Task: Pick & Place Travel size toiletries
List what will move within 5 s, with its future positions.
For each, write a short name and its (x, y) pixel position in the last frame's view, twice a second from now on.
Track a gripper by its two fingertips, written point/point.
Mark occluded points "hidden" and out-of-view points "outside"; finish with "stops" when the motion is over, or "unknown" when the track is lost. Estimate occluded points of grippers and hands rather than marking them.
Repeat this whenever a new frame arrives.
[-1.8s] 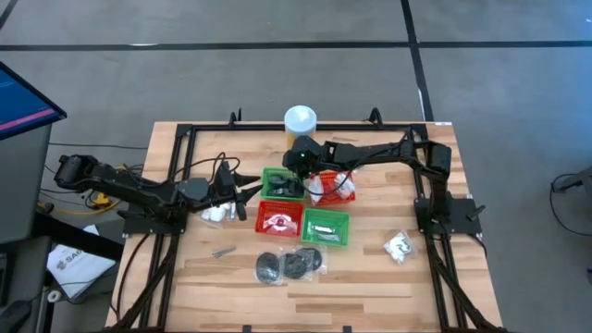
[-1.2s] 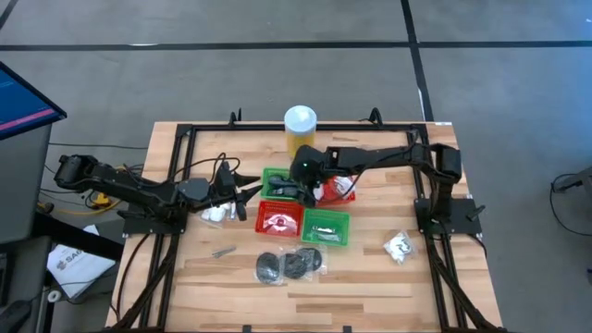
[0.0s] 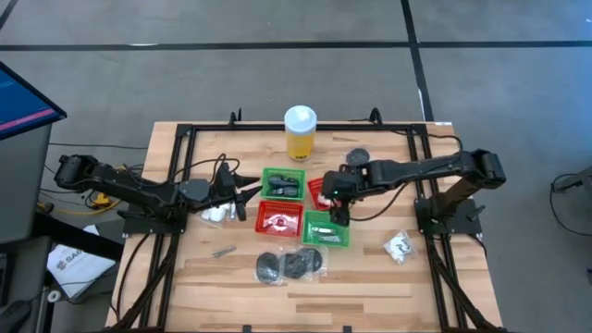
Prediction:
clear packet of white toiletries: (399, 247) (399, 247) (399, 247) hidden hidden hidden hidden hidden hidden (350, 195) (336, 187)
robot's right gripper: (330, 210)/(333, 191) (363, 226)/(369, 208) (383, 245)/(390, 227) (390, 253)/(398, 236) (392, 253)/(397, 240) (394, 248)/(394, 247) (392, 247)/(392, 246) (383, 233)/(383, 233) (363, 219)/(363, 218) (344, 197)/(344, 197) (329, 182)/(329, 181)

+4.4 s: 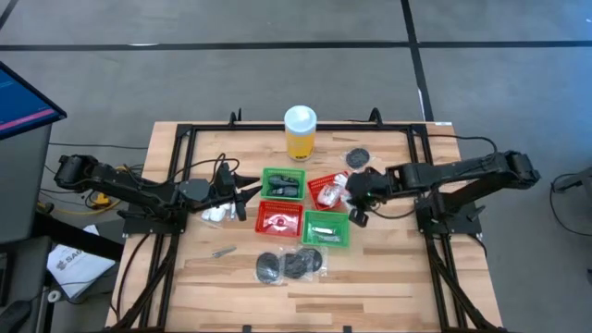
clear packet of white toiletries: (352, 197) (339, 188) (328, 181) (328, 184) (329, 186) hidden hidden hidden hidden hidden (333, 186)
robot's left gripper: (260, 179)/(263, 186) (260, 180)/(263, 186) (260, 180)/(263, 186) (260, 180)/(263, 186) (260, 180)/(263, 186) (260, 180)/(263, 186) (260, 180)/(263, 186) (260, 180)/(263, 186) (260, 180)/(263, 187) (256, 182)/(259, 188) (242, 192)/(245, 195)
robot's right gripper: (348, 201)/(348, 201) (331, 184)/(332, 183) (322, 177)/(322, 176) (321, 181)/(322, 179) (323, 187)/(324, 184) (324, 191)/(325, 188) (322, 196)/(324, 187) (319, 192)/(322, 179) (317, 186)/(320, 173) (318, 199)/(320, 186) (322, 218)/(324, 204)

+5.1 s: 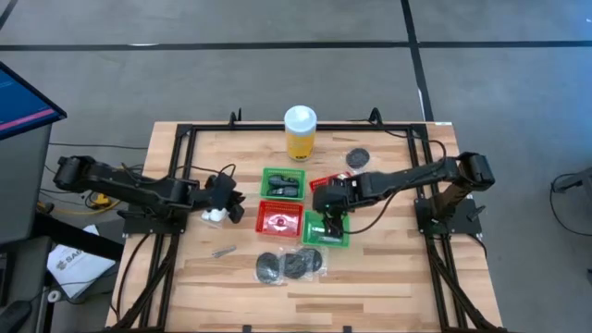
white plastic sachet: (215, 214) (215, 214) (215, 214) (215, 214) (215, 214) (218, 210) (223, 207) (227, 212) (230, 215) hidden hidden
shiny silver nail clipper: hidden hidden hidden hidden hidden hidden hidden hidden (261, 204) (273, 212) (280, 216)
robot's left gripper: (242, 194)/(245, 197) (237, 193)/(242, 197) (233, 197)/(239, 201) (231, 201)/(237, 206) (233, 203)/(235, 205) (240, 199)/(242, 201) (246, 196)/(247, 197) (247, 194)/(248, 196) (261, 203)/(262, 206) (275, 210)/(276, 214) (282, 213)/(282, 216)
robot's right gripper: (323, 220)/(324, 206) (324, 224)/(325, 210) (324, 224)/(325, 210) (324, 224)/(325, 210) (324, 224)/(325, 210) (324, 224)/(325, 210) (323, 224)/(324, 210) (319, 224)/(320, 209) (303, 223)/(305, 208) (292, 224)/(294, 209) (281, 228)/(281, 211)

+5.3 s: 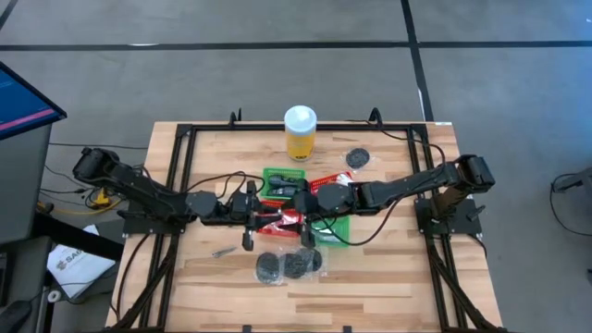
shiny silver nail clipper: (281, 216) (284, 217) (286, 218) hidden hidden hidden hidden hidden hidden (322, 232) (322, 232)
robot's left gripper: (283, 213)/(283, 216) (286, 213)/(285, 216) (286, 211)/(286, 219) (276, 206)/(276, 215) (265, 204)/(265, 212) (265, 203)/(265, 211) (265, 200)/(265, 208) (265, 197)/(266, 205) (267, 205)/(268, 212) (251, 232)/(252, 238) (235, 249)/(237, 252)
robot's right gripper: (278, 226)/(277, 209) (277, 219)/(277, 216) (280, 224)/(280, 221) (285, 225)/(285, 223) (286, 225)/(286, 222) (303, 220)/(304, 218) (328, 227)/(329, 225) (328, 230)/(329, 224) (326, 228)/(326, 220) (324, 223)/(324, 216) (323, 223)/(322, 216)

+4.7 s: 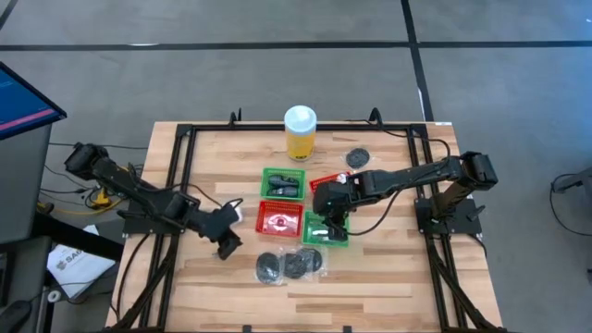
silver nail clipper: (224, 252) (224, 252) (224, 252) hidden hidden hidden hidden hidden hidden (259, 226) (262, 222)
robot's left gripper: (240, 240)/(242, 244) (233, 252)/(235, 255) (229, 254)/(232, 259) (226, 252)/(230, 258) (224, 249)/(228, 256) (222, 249)/(226, 255) (221, 248)/(223, 251) (224, 247)/(224, 248) (229, 247)/(229, 247) (246, 235)/(247, 235) (265, 218)/(266, 219)
robot's right gripper: (323, 223)/(322, 216) (323, 223)/(322, 216) (322, 223)/(322, 216) (321, 223)/(321, 216) (321, 223)/(320, 216) (321, 223)/(320, 216) (321, 223)/(320, 216) (321, 223)/(320, 216) (320, 223)/(319, 216) (309, 222)/(309, 214) (290, 219)/(290, 211)

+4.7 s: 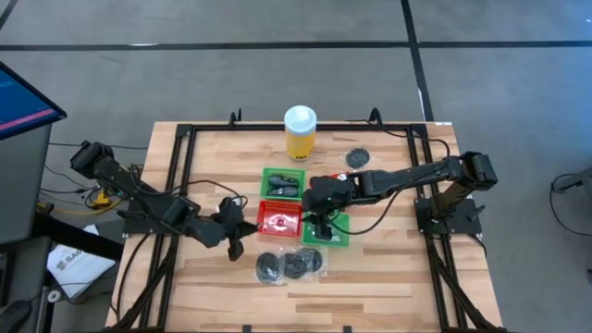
silver nail clipper: (259, 226) (265, 220) (270, 214) (275, 209) (278, 208) (281, 207) (281, 203) hidden hidden hidden hidden
robot's left gripper: (256, 229)/(257, 229) (269, 213)/(270, 213) (272, 209)/(272, 209) (275, 208)/(275, 209) (280, 207)/(280, 207) stops
robot's right gripper: (301, 220)/(301, 213) (284, 218)/(283, 210) (276, 213)/(275, 205) (273, 211)/(273, 202) (274, 209)/(273, 204) (274, 208)/(274, 207) (280, 209)/(280, 208) (302, 220)/(302, 220) (320, 225)/(320, 224) (322, 226)/(322, 225) (326, 228)/(327, 226)

